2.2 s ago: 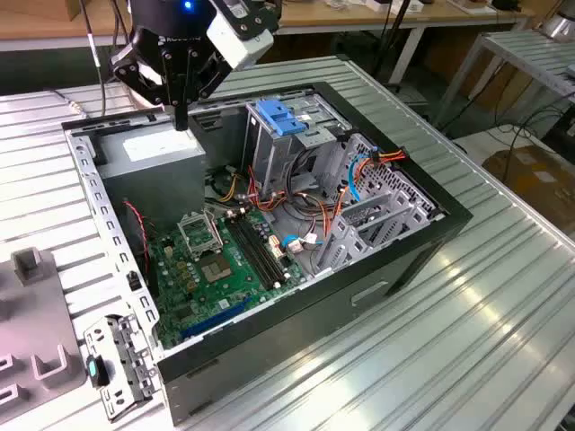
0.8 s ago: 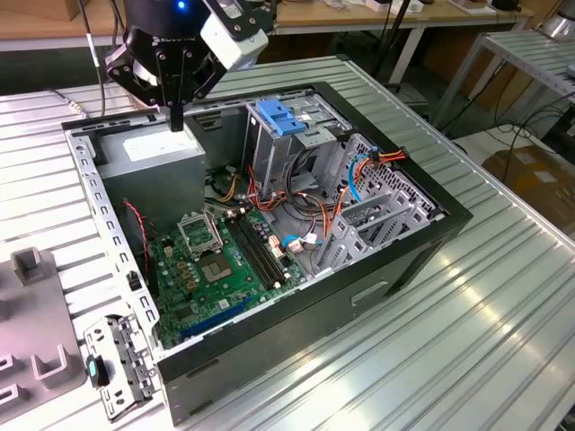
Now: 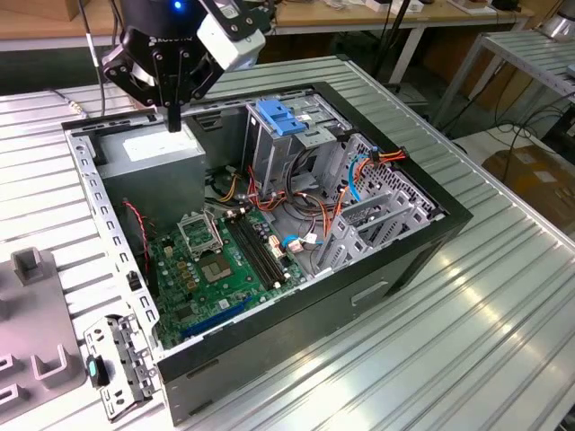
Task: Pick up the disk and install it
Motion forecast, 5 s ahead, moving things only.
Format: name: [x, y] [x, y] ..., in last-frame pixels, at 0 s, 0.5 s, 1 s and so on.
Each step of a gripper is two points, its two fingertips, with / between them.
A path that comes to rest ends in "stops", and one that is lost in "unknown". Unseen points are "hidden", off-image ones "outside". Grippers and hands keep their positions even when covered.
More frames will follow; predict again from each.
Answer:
gripper: [175, 129]/[175, 129] [174, 129]/[174, 130] [173, 130]/[172, 130] [171, 130]/[171, 130] [170, 130]/[169, 130] [168, 131]/[168, 131] [166, 131]/[166, 131] [163, 132]/[162, 132] [158, 133]/[157, 133] [154, 134]/[153, 134] [151, 134]/[150, 134]

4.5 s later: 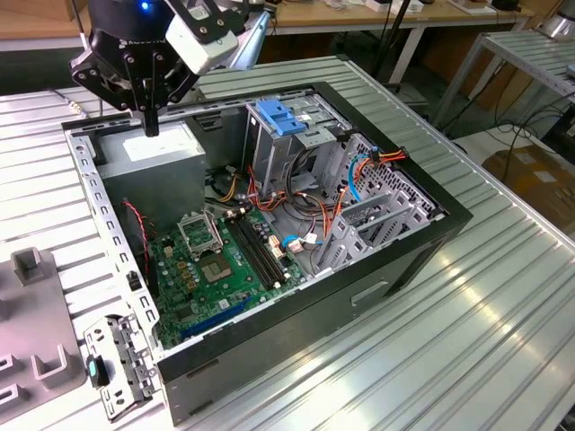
gripper: [154, 134]/[153, 134] [151, 134]/[150, 134] [148, 135]/[147, 135] [145, 136]/[145, 136] [142, 136]/[142, 136] [140, 137]/[139, 137] [137, 138]/[136, 138] [134, 138]/[133, 139] [131, 139]/[131, 139] [126, 140]/[126, 141] [120, 142]/[119, 142]

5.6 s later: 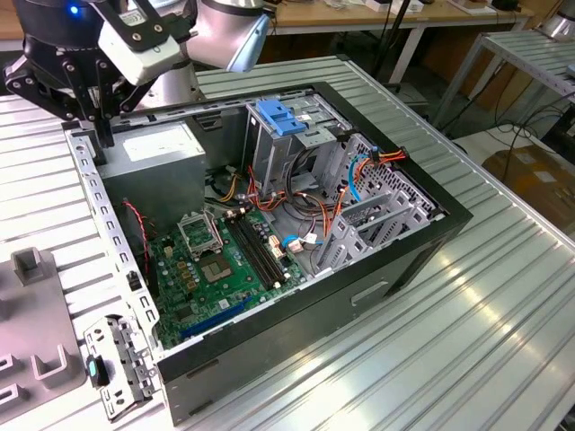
gripper: [108, 145]/[108, 145] [100, 147]/[100, 147] [95, 148]/[94, 148] [88, 150]/[87, 150] [78, 152]/[77, 152] [65, 154]/[64, 154] [43, 156]/[43, 156] [28, 157]/[27, 157] [10, 158]/[9, 158] outside outside

